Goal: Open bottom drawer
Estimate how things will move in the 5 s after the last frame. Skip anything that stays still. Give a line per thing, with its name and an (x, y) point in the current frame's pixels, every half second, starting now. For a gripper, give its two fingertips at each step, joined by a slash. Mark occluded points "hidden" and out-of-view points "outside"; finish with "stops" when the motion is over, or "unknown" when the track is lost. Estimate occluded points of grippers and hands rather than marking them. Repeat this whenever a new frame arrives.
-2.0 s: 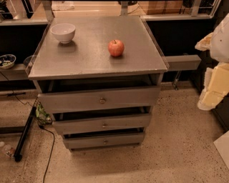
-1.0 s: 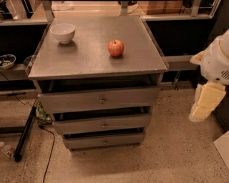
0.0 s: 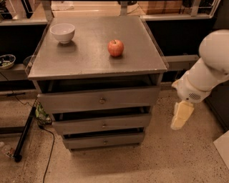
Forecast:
robot gripper with yellow fingers: (172, 85)/(175, 128) (170, 89)/(173, 130) (170, 90)/(172, 131) (164, 102)/(164, 143) (159, 115)/(158, 154) (157, 118)/(156, 158) (154, 127)/(152, 167) (152, 132)/(149, 169) (149, 137)/(146, 172) (146, 139)/(141, 172) (141, 136)/(133, 165)

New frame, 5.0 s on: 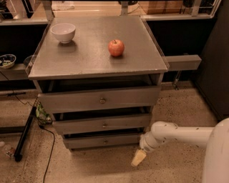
robot gripper with yellow fingers: (141, 136)/(133, 165) (141, 136)/(135, 165) (137, 138)/(133, 164) (134, 137)/(133, 163) (132, 137)/(131, 163) (134, 138)/(129, 164) (134, 135)/(127, 160) (132, 134)/(123, 158) (130, 133)/(120, 156) (129, 134)/(118, 158) (129, 135)/(117, 160)

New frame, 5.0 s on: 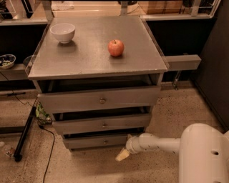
robot gripper with yellow fingers: (129, 135)/(117, 160) (127, 134)/(114, 159) (124, 132)/(111, 155) (121, 130)/(108, 153) (118, 131)/(105, 154) (114, 131)/(102, 154) (114, 133)/(102, 157) (116, 136)/(104, 160) (118, 137)/(105, 161) (120, 137)/(106, 161) (121, 136)/(106, 159)

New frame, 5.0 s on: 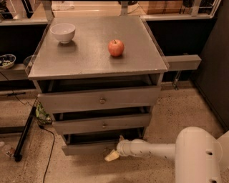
robot gripper with yellow fingers: (121, 136)/(106, 159) (120, 134)/(105, 158) (119, 134)/(104, 157) (117, 133)/(103, 157) (116, 134)/(103, 160) (114, 136)/(103, 162) (114, 135)/(102, 161) (113, 135)/(102, 161) (112, 136)/(101, 162) (112, 138)/(101, 166) (112, 140)/(101, 168)

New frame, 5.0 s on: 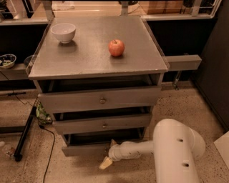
robot gripper with yellow fingers: (112, 140)/(101, 168) (112, 141)/(101, 169) (113, 141)/(101, 170) (113, 142)/(102, 170) (113, 142)/(102, 171) (113, 142)/(102, 171) (113, 143)/(102, 172) (113, 143)/(102, 170) (113, 143)/(102, 165) (113, 143)/(104, 158) (113, 143)/(105, 156)

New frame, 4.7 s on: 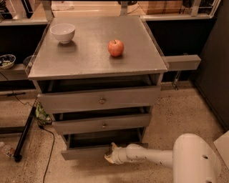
robot gripper with yellow fingers: (113, 143)/(105, 156) (113, 143)/(105, 156) (113, 143)/(105, 155) (112, 143)/(106, 154) (112, 144)/(107, 153) (111, 144)/(108, 152) (111, 145)/(108, 151) stops

